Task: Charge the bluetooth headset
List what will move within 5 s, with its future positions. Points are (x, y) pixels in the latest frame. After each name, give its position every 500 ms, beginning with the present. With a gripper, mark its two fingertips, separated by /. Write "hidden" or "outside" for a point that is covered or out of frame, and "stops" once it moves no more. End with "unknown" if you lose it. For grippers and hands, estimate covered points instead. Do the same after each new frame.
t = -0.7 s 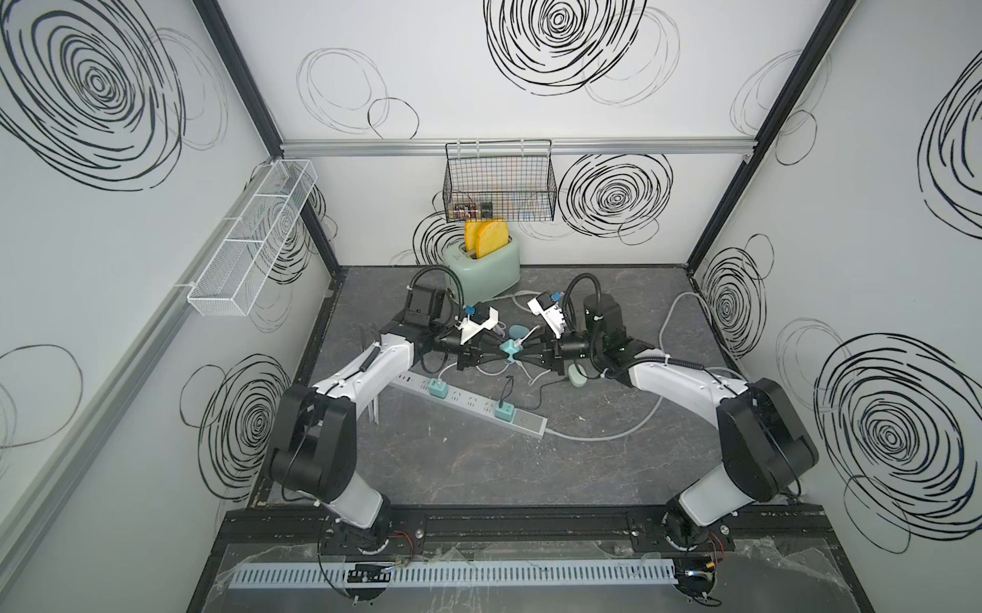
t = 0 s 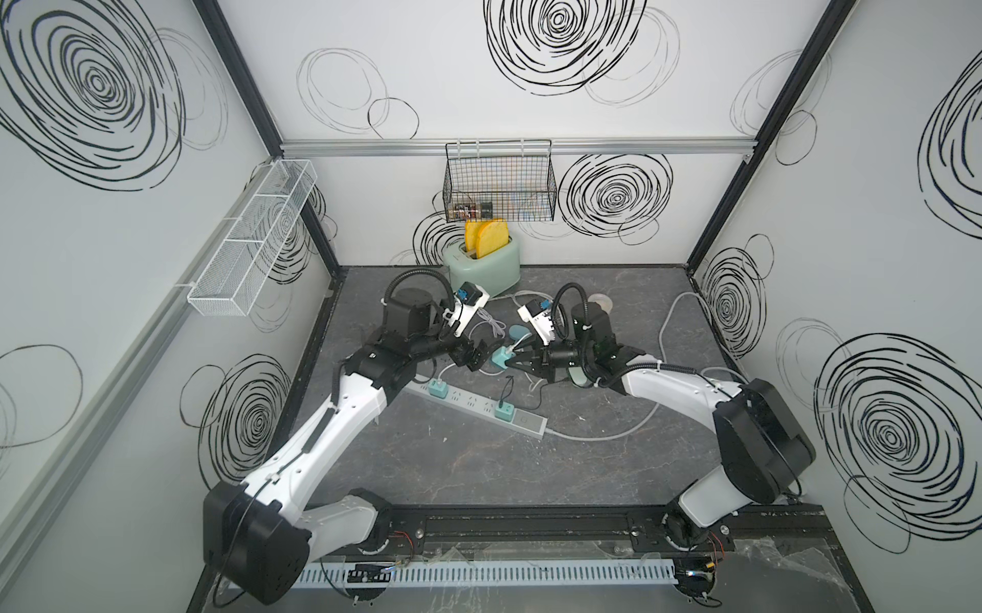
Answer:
teal USB charger plug: (502, 357) (484, 372) (466, 387) (467, 391) stops
left gripper: (489, 354)/(485, 343) (468, 376)/(467, 357) (446, 397)/(449, 370) (443, 416)/(450, 387) (444, 428)/(451, 397) (446, 429)/(453, 397) (447, 427)/(455, 395) (451, 426)/(459, 395) (453, 426)/(460, 395) (452, 424)/(460, 394) (452, 412)/(459, 383)
right gripper: (503, 363)/(509, 351) (484, 378)/(491, 367) (465, 393)/(472, 384) (466, 397)/(473, 387) (467, 399)/(474, 389) (468, 400)/(474, 389) (468, 400)/(474, 390) (468, 403)/(474, 392) (466, 405)/(473, 394) (465, 405)/(473, 394) (480, 404)/(484, 388)

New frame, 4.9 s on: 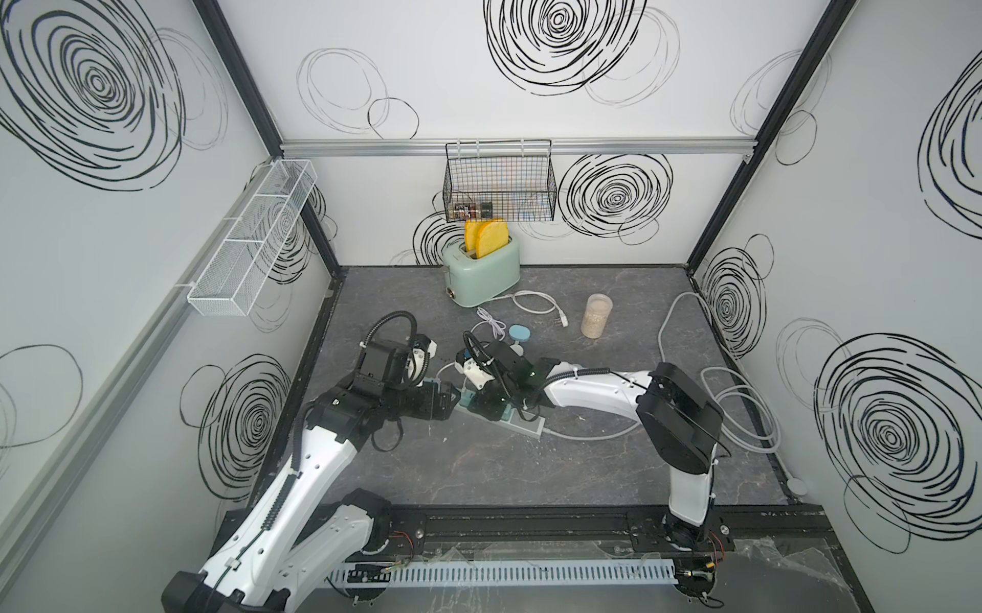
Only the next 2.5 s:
left gripper: (450, 417)/(457, 388) (463, 393)/(467, 365) (450, 376)/(457, 354) (397, 369)/(416, 362) (387, 350)/(411, 349) (395, 348)/(419, 348)
right gripper: (466, 408)/(474, 394) (534, 388)/(526, 364) (592, 379)/(577, 347) (637, 388)/(627, 350) stops

